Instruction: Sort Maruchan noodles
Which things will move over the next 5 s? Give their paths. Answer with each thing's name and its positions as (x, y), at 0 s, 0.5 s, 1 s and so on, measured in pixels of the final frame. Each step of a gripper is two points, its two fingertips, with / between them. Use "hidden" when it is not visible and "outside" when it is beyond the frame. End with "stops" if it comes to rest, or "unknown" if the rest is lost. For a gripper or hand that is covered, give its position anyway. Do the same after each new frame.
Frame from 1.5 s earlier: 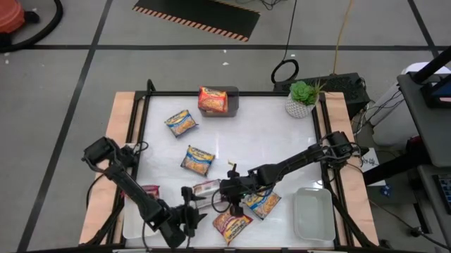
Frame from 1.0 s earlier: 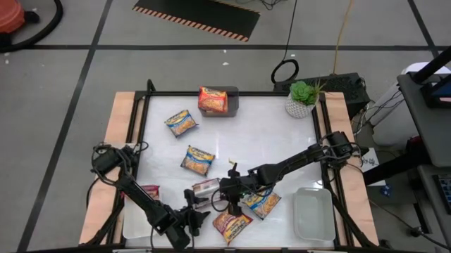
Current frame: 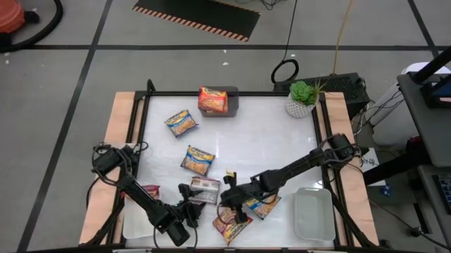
pink Maruchan noodle packet: (204, 190) (204, 190) (204, 190) (204, 190) (203, 190) (204, 189) (206, 188) (206, 187) (206, 189) (201, 193) (176, 196)
pink Maruchan noodle packet: (232, 224) (232, 224) (231, 225) (229, 226) (223, 227) stops
robot's left gripper: (202, 191)/(205, 203) (202, 191)/(205, 203) (202, 191)/(205, 203) (202, 190)/(205, 202) (202, 190)/(205, 202) (202, 190)/(205, 202) (202, 191)/(204, 203) (200, 180)/(205, 191) (200, 183)/(202, 186) (193, 188)/(194, 191) (162, 187)/(163, 191)
robot's right gripper: (221, 206)/(221, 205) (217, 213)/(213, 208) (215, 208)/(212, 204) (217, 201)/(215, 197) (213, 202)/(210, 199) (210, 199)/(210, 199) (208, 195)/(208, 195) (207, 190)/(207, 190) (208, 190)/(208, 190) (228, 192)/(227, 187) (240, 198)/(240, 194)

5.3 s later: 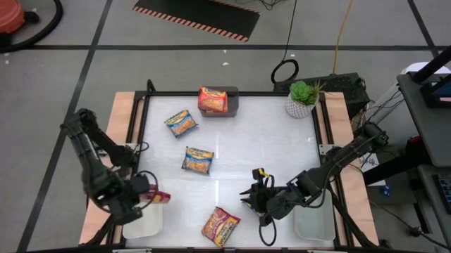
pink Maruchan noodle packet: (154, 196) (143, 193) (142, 193) (142, 201) stops
robot's left gripper: (137, 195)/(138, 199) (126, 198)/(127, 201) (124, 201)/(126, 204) (122, 201)/(126, 209) (119, 197)/(124, 205) (157, 172)/(161, 181) (171, 167)/(175, 177) (180, 172)/(183, 181) stops
robot's right gripper: (240, 198)/(240, 194) (240, 198)/(240, 194) (241, 199)/(241, 195) (243, 203)/(242, 199) (243, 208)/(243, 204) (239, 209)/(239, 205) (228, 198)/(228, 194) (226, 213)/(225, 201) (234, 229)/(229, 217) (237, 225)/(234, 214) (234, 221)/(232, 211)

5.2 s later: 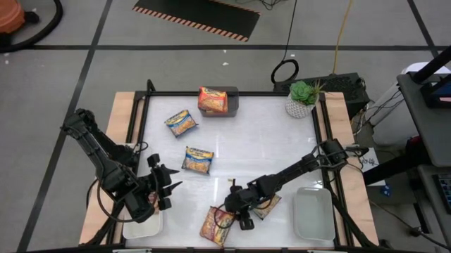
pink Maruchan noodle packet: (218, 226) (214, 222) (222, 212) (225, 202) (226, 193) (230, 183) (232, 179) (232, 181) (231, 181) (232, 182) (230, 189)
robot's left gripper: (180, 171)/(183, 181) (180, 171)/(183, 181) (188, 168)/(191, 178) (209, 187)/(210, 198) (217, 180)/(220, 194) (220, 172)/(225, 190) (225, 174)/(230, 191) (225, 173)/(230, 189) (225, 170)/(229, 183) (226, 178)/(227, 183) (225, 188)/(225, 194)
robot's right gripper: (233, 219)/(231, 212) (227, 212)/(227, 212) (225, 202)/(224, 202) (225, 198)/(225, 198) (226, 186)/(226, 186) (228, 181)/(228, 181) (229, 179)/(229, 179) (229, 178)/(229, 178) (229, 178)/(229, 178) (228, 182)/(228, 182) (241, 199)/(241, 192)

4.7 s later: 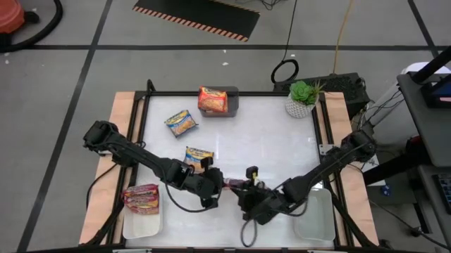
pink Maruchan noodle packet: (233, 184) (229, 192) (228, 191) (234, 193) (242, 195) (243, 195) (243, 195) (241, 192) (235, 185) (222, 191) (209, 196)
robot's left gripper: (225, 180)/(226, 185) (224, 191)/(224, 198) (220, 187)/(220, 194) (227, 193)/(228, 201) (232, 192)/(233, 200) (233, 191)/(235, 198) (230, 192)/(232, 204) (213, 192)/(214, 210) (199, 187)/(201, 204) (197, 203)/(196, 220) (201, 189)/(202, 204)
robot's right gripper: (230, 187)/(231, 185) (247, 200)/(248, 190) (252, 203)/(251, 184) (250, 207)/(247, 186) (246, 203)/(243, 185) (245, 197)/(244, 190) (245, 197)/(244, 190) (243, 195)/(243, 188) (236, 190)/(236, 183) (212, 211)/(211, 205) (209, 203)/(209, 196)

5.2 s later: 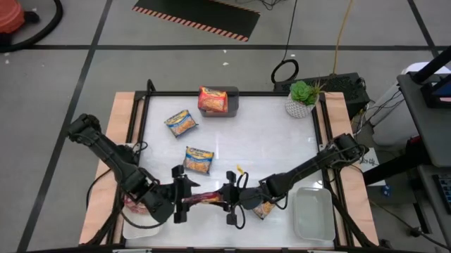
pink Maruchan noodle packet: (204, 198) (204, 196) (204, 194) (204, 192) (204, 195) (201, 196) (191, 202) (180, 208) (164, 220) (148, 218) (141, 212)
robot's left gripper: (201, 186)/(202, 201) (201, 187)/(202, 201) (201, 189)/(202, 203) (204, 182)/(206, 196) (204, 185)/(205, 198) (204, 191)/(204, 198) (201, 192)/(201, 199) (180, 203)/(179, 210) (162, 216)/(161, 224) (143, 213)/(142, 221) (134, 212)/(133, 219)
robot's right gripper: (210, 201)/(210, 195) (211, 200)/(212, 194) (211, 196)/(212, 190) (211, 196)/(211, 190) (210, 198)/(210, 192) (210, 199)/(210, 192) (215, 202)/(215, 190) (233, 208)/(233, 195) (236, 204)/(237, 192) stops

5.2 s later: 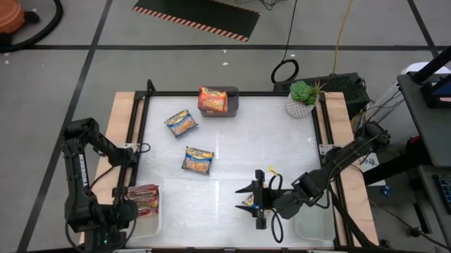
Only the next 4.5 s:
blue Maruchan noodle packet: (261, 201) (261, 201) (261, 201) (261, 201) (261, 201) (260, 201) (259, 200) (259, 193) (259, 185) (258, 185)
robot's left gripper: (135, 211)/(134, 219) (135, 204)/(135, 216) (155, 185)/(156, 196) (170, 173)/(172, 184) (181, 176)/(183, 186) (181, 175)/(183, 186) (181, 175)/(183, 186) (181, 175)/(183, 186) (181, 175)/(183, 186) (185, 176)/(187, 187)
robot's right gripper: (235, 205)/(236, 192) (235, 205)/(236, 192) (236, 205)/(236, 192) (247, 202)/(247, 190) (258, 197)/(259, 186) (260, 191)/(263, 182) (255, 188)/(258, 180) (259, 183)/(263, 175) (270, 182)/(274, 175) (271, 188)/(273, 179)

